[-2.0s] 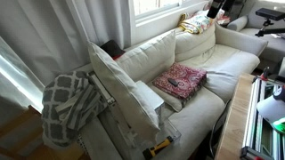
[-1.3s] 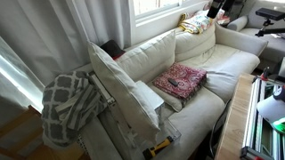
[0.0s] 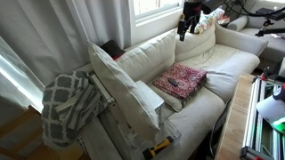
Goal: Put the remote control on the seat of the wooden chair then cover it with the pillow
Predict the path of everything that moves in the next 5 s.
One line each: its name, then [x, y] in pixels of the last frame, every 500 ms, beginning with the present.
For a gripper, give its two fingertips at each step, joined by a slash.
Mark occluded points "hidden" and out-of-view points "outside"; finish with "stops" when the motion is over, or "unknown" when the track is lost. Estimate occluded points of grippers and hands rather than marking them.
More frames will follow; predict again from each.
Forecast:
gripper: [191, 33]/[182, 41] [185, 46]/[178, 53] [184, 45]/[177, 52] [184, 46]/[177, 53] [178, 58]/[174, 64] [177, 66]/[173, 72] [176, 66]/[172, 72] [177, 71]/[172, 77] [175, 75]/[169, 80] [174, 77]/[168, 82] [174, 79]/[168, 83]

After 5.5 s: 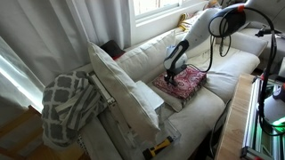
black remote control: [173, 82] [172, 83] [168, 83] [164, 82] [161, 82] [160, 82] [156, 84] [150, 89] [147, 93] [146, 93] [145, 93]
gripper: [172, 80]/[168, 84] [171, 81]/[168, 83] [168, 81]/[165, 83] [165, 81]/[161, 82] [161, 82]/[157, 82] [161, 81]/[156, 82] [156, 81]/[152, 82] [148, 88]/[143, 89] [146, 90]/[141, 92] [146, 90]/[139, 92] [147, 83]/[136, 86]

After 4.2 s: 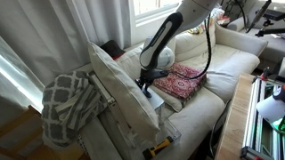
beige pillow: [125, 91] [125, 91] [125, 91] [125, 91] [125, 91] [125, 91] [125, 91] [125, 91] [126, 91] [131, 90] [138, 92]
gripper: [145, 91]/[141, 92] [146, 88]/[137, 91] [147, 78]/[136, 81] [149, 72]/[139, 75] [139, 68]/[128, 71] [136, 62]/[124, 63] [132, 65]/[119, 66] [128, 71]/[115, 74] [130, 73]/[120, 77] [130, 71]/[126, 73] [138, 72]/[137, 72]

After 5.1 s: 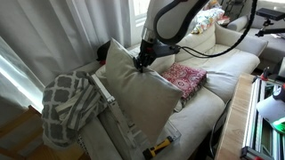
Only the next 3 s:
beige pillow: [140, 92] [144, 97] [146, 101] [147, 103] [148, 104] [150, 105] [152, 106]
gripper: [142, 72]/[140, 72] [152, 75]/[151, 76] [155, 83]/[153, 83] [159, 82]/[154, 85] [163, 73]/[154, 79] [160, 62]/[150, 68] [163, 51]/[153, 55]

